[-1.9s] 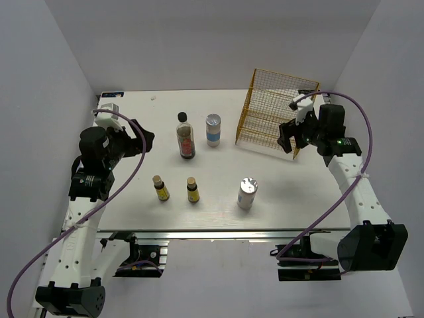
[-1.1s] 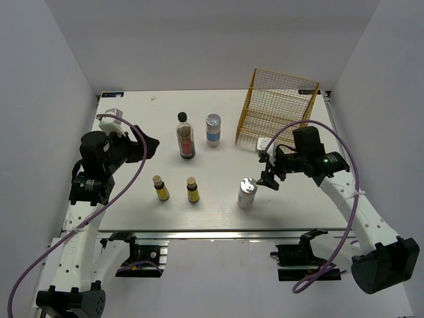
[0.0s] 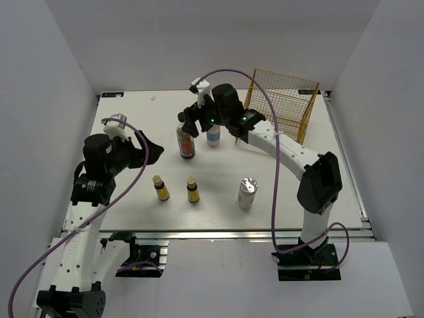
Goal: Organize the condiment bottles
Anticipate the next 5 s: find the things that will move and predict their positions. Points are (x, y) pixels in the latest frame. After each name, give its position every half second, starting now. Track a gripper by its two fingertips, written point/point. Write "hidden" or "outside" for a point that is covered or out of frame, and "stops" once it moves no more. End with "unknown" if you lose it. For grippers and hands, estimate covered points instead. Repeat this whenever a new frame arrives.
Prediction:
tall red-label sauce bottle: (185, 137) (185, 137) (185, 137) (187, 123) (188, 108) (213, 94) (256, 81) (300, 69) (310, 75) (308, 79) (303, 91)
robot's right gripper: (183, 128)/(195, 117) (177, 124)/(189, 114) (176, 126)/(185, 119) (177, 124)/(183, 119) (173, 96)/(179, 91) (216, 61)/(223, 57) (274, 32)/(284, 30) (308, 39)/(318, 38) (316, 49)/(325, 49) (313, 52)/(322, 52) (307, 66)/(316, 65)

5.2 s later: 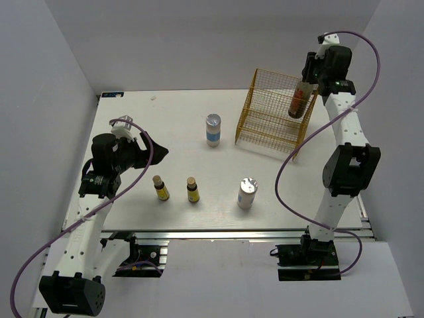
white shaker with silver lid: (247, 193) (247, 193) (247, 193) (247, 193) (247, 193) (247, 193) (246, 191) (246, 191) (245, 179) (252, 116) (273, 95)
robot's left gripper: (150, 152)/(167, 150) (150, 153)/(167, 150) (151, 154)/(167, 151) (151, 153)/(168, 150) (156, 156)/(169, 154) (155, 160)/(170, 158) (154, 161)/(169, 159) (154, 161)/(169, 159) (155, 161)/(169, 159) (156, 159)/(170, 158) (156, 157)/(170, 156)
robot's right gripper: (305, 71)/(313, 71) (301, 76)/(309, 75) (296, 76)/(313, 75) (290, 61)/(308, 52) (246, 166)/(247, 145) (247, 192)/(247, 171) (246, 196)/(248, 176) (243, 194)/(245, 176) (237, 181)/(240, 167) (249, 103)/(262, 95) (273, 83)/(288, 80)

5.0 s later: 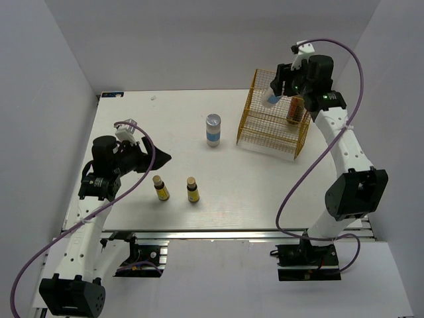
white shaker with silver lid: (273, 95) (274, 100) (274, 108) (273, 111) (271, 115) stops
blue-label shaker with silver lid: (213, 130) (213, 130) (213, 130) (213, 130) (213, 130) (213, 130) (213, 130) (213, 128) (214, 125) (228, 104) (241, 95)
robot's left gripper: (156, 157)/(170, 156) (156, 156)/(170, 155) (158, 154)/(171, 152) (168, 145)/(181, 143) (180, 132)/(195, 132) (198, 123)/(213, 126) (206, 122)/(223, 126) (203, 120)/(220, 124) (205, 119)/(219, 121) (209, 98)/(224, 100) (234, 78)/(250, 80)
robot's right gripper: (271, 84)/(286, 81) (272, 88)/(287, 86) (270, 97)/(284, 94) (269, 100)/(283, 96) (267, 98)/(283, 94) (272, 87)/(274, 86) (264, 114)/(274, 106) (265, 118)/(276, 110) (265, 120)/(276, 112) (281, 110)/(281, 110) (285, 111)/(285, 111)

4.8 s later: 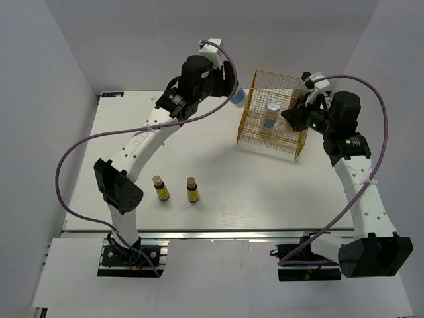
blue-label shaker with silver lid: (235, 93) (247, 97) (254, 97) (254, 99) (255, 103) (257, 109) (259, 113) stops
robot's left gripper: (221, 80)/(237, 82) (242, 82)/(258, 85) (244, 79)/(259, 82) (246, 86)/(261, 90) (248, 90)/(262, 94) (248, 88)/(265, 93) (250, 86)/(265, 91) (207, 77)/(224, 79) (142, 157)/(163, 150) (128, 173)/(149, 163) (131, 178)/(152, 169)
robot's right gripper: (282, 112)/(282, 112) (286, 113)/(286, 113) (286, 116)/(286, 116) (286, 118)/(286, 118) (287, 118)/(287, 118) (286, 119)/(286, 119) (286, 118)/(286, 118) (250, 166)/(251, 145) (208, 197)/(208, 177) (187, 197)/(188, 177) (188, 191)/(189, 182)

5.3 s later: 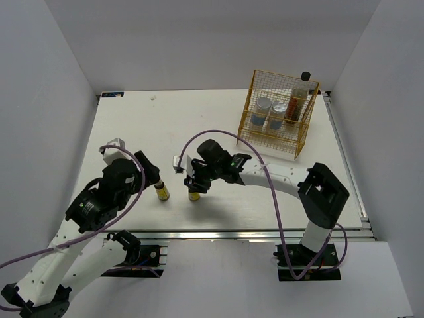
small yellow-label bottle: (193, 189) (234, 136) (275, 126) (288, 129) stops
robot's left gripper: (137, 177)/(157, 168) (142, 180)/(164, 173) (144, 177)/(166, 172) (144, 179)/(166, 173) (145, 181)/(166, 176) (145, 182)/(167, 176) (145, 182)/(167, 176) (145, 183)/(167, 177) (149, 188)/(169, 184) (155, 186)/(171, 183) (158, 185)/(168, 183)
robot's right gripper: (189, 190)/(190, 181) (230, 132)/(235, 124) (279, 119)/(287, 115) (286, 120)/(294, 117) (284, 124)/(292, 121) (283, 127)/(291, 124) (280, 126)/(294, 121) (287, 110)/(295, 106) (271, 126)/(275, 122) (269, 130)/(273, 126) (270, 130)/(274, 126)

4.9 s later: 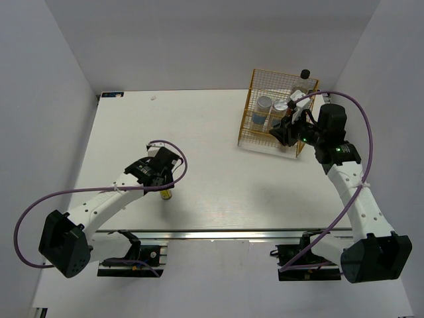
small yellow-label bottle: (164, 187) (178, 172) (211, 149) (244, 126) (260, 116) (257, 121) (255, 124) stops
robot's left gripper: (158, 185)/(168, 183) (172, 160)/(183, 160) (219, 112)/(229, 113) (244, 107)/(254, 109) (253, 111)/(262, 113) (250, 113)/(259, 115) (251, 118)/(260, 121) (250, 118)/(259, 121) (249, 120)/(259, 124) (247, 120)/(262, 126) (249, 119)/(268, 127)
robot's right gripper: (270, 130)/(274, 126) (274, 127)/(274, 127) (284, 122)/(284, 122) (288, 121)/(288, 121) (287, 127)/(287, 127) (287, 128)/(287, 128) stops

